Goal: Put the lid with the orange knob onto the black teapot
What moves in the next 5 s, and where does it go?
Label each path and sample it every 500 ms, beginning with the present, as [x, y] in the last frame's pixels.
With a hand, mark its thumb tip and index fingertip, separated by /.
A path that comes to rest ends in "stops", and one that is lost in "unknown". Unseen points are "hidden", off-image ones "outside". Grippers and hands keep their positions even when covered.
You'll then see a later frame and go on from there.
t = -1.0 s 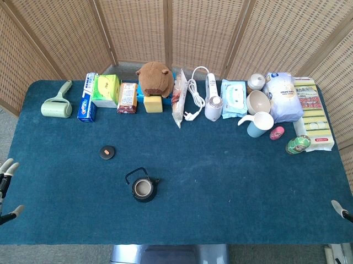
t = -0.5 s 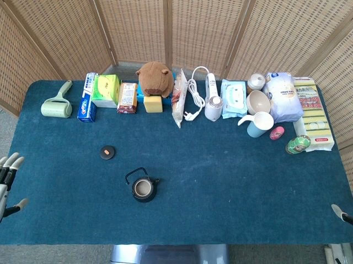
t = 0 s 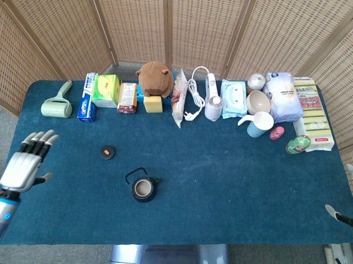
black lid with orange knob: [107, 152] [107, 152] [107, 152] [107, 152] [107, 152] [107, 152] [107, 152] [107, 150] [111, 160] [125, 178] [137, 187]
left robot hand: [51, 174]/[57, 136] [76, 164]/[91, 136] [89, 160]/[103, 134] [99, 158]/[109, 137] [103, 155]/[112, 140] [105, 154]/[112, 144] [105, 153]/[111, 145] [106, 150]/[112, 141] [111, 160]/[118, 151] [124, 179]/[133, 170] [136, 188]/[145, 180]

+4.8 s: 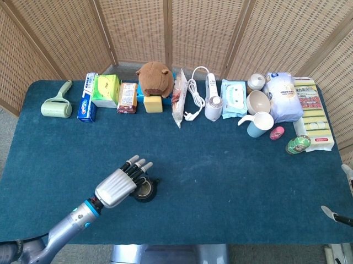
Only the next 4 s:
black lid with orange knob: [135, 187] [139, 187] [142, 188] stops
left robot hand: [134, 188]/[143, 180] [138, 188]/[148, 180] [140, 188]/[150, 179] [141, 189]/[151, 179] [140, 189]/[152, 177] [138, 189]/[157, 172] [136, 189]/[154, 170] [137, 188]/[161, 163] [95, 164]/[115, 133]

